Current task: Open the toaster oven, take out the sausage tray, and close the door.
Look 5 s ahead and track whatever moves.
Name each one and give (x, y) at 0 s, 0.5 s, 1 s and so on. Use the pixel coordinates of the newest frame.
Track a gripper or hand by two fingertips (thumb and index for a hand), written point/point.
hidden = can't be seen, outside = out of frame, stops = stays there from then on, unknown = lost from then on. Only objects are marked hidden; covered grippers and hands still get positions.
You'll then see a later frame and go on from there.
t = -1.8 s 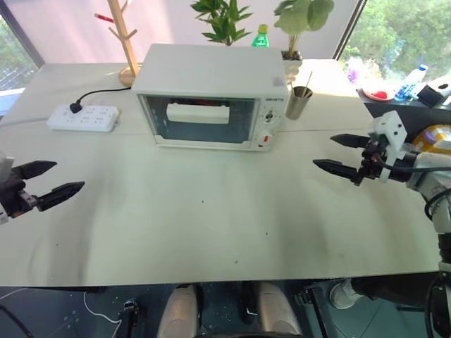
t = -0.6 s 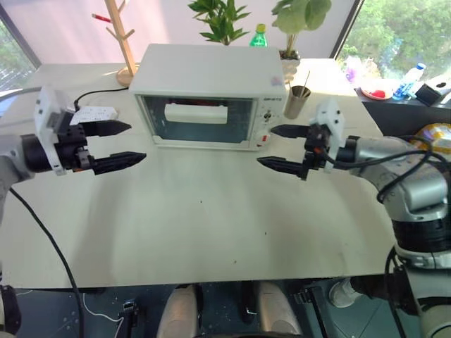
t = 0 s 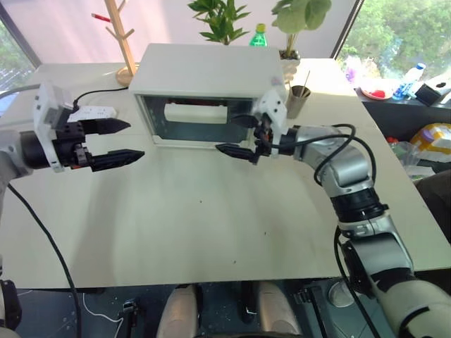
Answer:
glass oven door with white handle: (197, 120) (194, 131) (191, 140) (191, 143) (191, 151) (197, 169) (197, 172) stops
left gripper: (131, 125)/(145, 153) (132, 114)/(148, 140) (142, 110)/(151, 124) (156, 119)/(158, 122) (163, 140)/(165, 143) (171, 166)/(172, 170) (164, 152)/(175, 171) (164, 139)/(180, 160) (170, 131)/(186, 151) (168, 124)/(184, 144) (163, 120)/(179, 140)
right gripper: (230, 120)/(215, 146) (222, 135)/(207, 163) (218, 150)/(204, 180) (227, 159)/(215, 187) (260, 168)/(248, 198) (288, 157)/(274, 186) (261, 134)/(244, 164) (231, 121)/(222, 139) (205, 113)/(204, 118) (201, 111)/(200, 116) (197, 109)/(197, 115)

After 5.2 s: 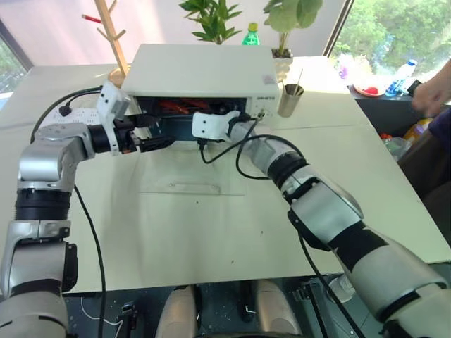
ridged metal tray: (193, 108) (192, 107) (189, 109) (188, 115) (190, 120) (188, 118) (187, 114) (192, 120) (198, 134) (201, 148) (199, 162)
red sausage: (173, 107) (172, 105) (170, 109) (167, 117) (168, 124) (166, 122) (164, 114) (179, 115) (184, 127) (184, 142) (180, 155)
red sausage: (195, 104) (192, 103) (188, 106) (184, 113) (185, 121) (185, 116) (190, 105) (193, 108) (195, 121) (194, 134) (190, 146)
left gripper: (161, 118)/(176, 139) (160, 117)/(175, 137) (157, 111)/(172, 131) (156, 106)/(170, 126) (157, 107)/(172, 126) (156, 107)/(171, 127) (156, 107)/(172, 126) (159, 106)/(175, 126) (159, 108)/(173, 127) (148, 149)/(153, 158) (159, 185)/(157, 188)
right gripper: (197, 109)/(197, 114) (195, 112)/(195, 115) (197, 116)/(197, 119) (200, 124)/(200, 127) (204, 129)/(204, 132) (202, 128)/(202, 131) (199, 124)/(199, 127) (205, 132)/(205, 134) (211, 146)/(212, 150) (217, 160)/(218, 163) (218, 171)/(220, 174)
human hand: (425, 114)/(415, 110) (421, 98)/(416, 96) outside (438, 96)/(431, 94) outside (428, 111)/(415, 103) outside (440, 107)/(433, 103) outside outside outside

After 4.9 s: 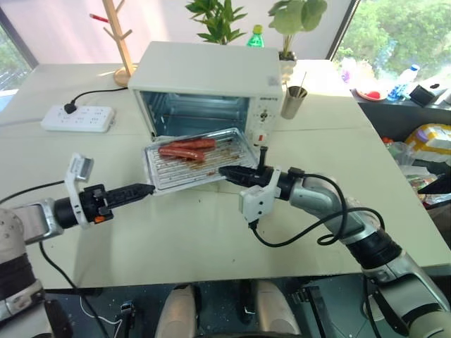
glass oven door with white handle: (196, 168) (197, 168) (197, 168) (198, 168) (198, 168) (200, 168) (201, 168) (199, 161) (200, 126) (200, 118) (199, 119)
ridged metal tray: (200, 160) (195, 169) (203, 168) (202, 174) (194, 177) (155, 187) (92, 203) (62, 212) (70, 217) (117, 210) (182, 193)
red sausage: (181, 153) (175, 163) (184, 162) (193, 175) (192, 183) (160, 194) (106, 210) (76, 219) (84, 224) (130, 216) (189, 202)
red sausage: (191, 144) (185, 151) (193, 151) (202, 166) (201, 174) (168, 182) (116, 193) (87, 200) (109, 200) (158, 198) (216, 194)
left gripper: (155, 187)/(154, 191) (174, 174)/(170, 179) (187, 181)/(186, 185) (188, 188)/(187, 191) (183, 191)/(181, 195) (150, 204)/(150, 207) (96, 224)/(98, 227) (64, 234)/(66, 237) (71, 237)/(73, 240) (111, 228)/(112, 231) (168, 206)/(167, 209)
right gripper: (218, 170)/(221, 173) (216, 176)/(218, 180) (222, 176)/(224, 180) (226, 170)/(229, 193) (248, 168)/(245, 198) (266, 169)/(259, 195) (263, 171)/(255, 193) (253, 159)/(243, 178) (255, 147)/(243, 165) (276, 159)/(264, 178) (303, 174)/(287, 192)

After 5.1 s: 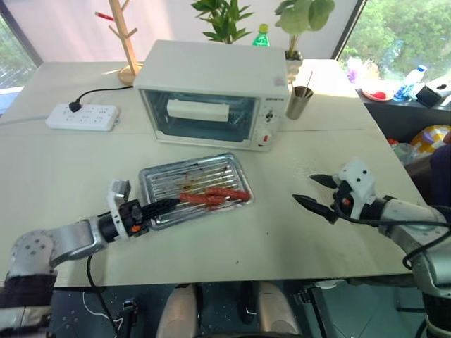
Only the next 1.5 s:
ridged metal tray: (196, 189) (199, 192) (201, 195) (202, 196)
red sausage: (202, 199) (204, 203) (207, 208) (209, 209)
red sausage: (228, 194) (229, 198) (229, 202) (229, 204)
left gripper: (180, 201)/(178, 204) (176, 200)/(174, 204) (173, 200)/(171, 204) (166, 203)/(162, 206)
right gripper: (309, 177)/(292, 195) (302, 182)/(287, 203) (296, 187)/(282, 210) (290, 189)/(276, 214)

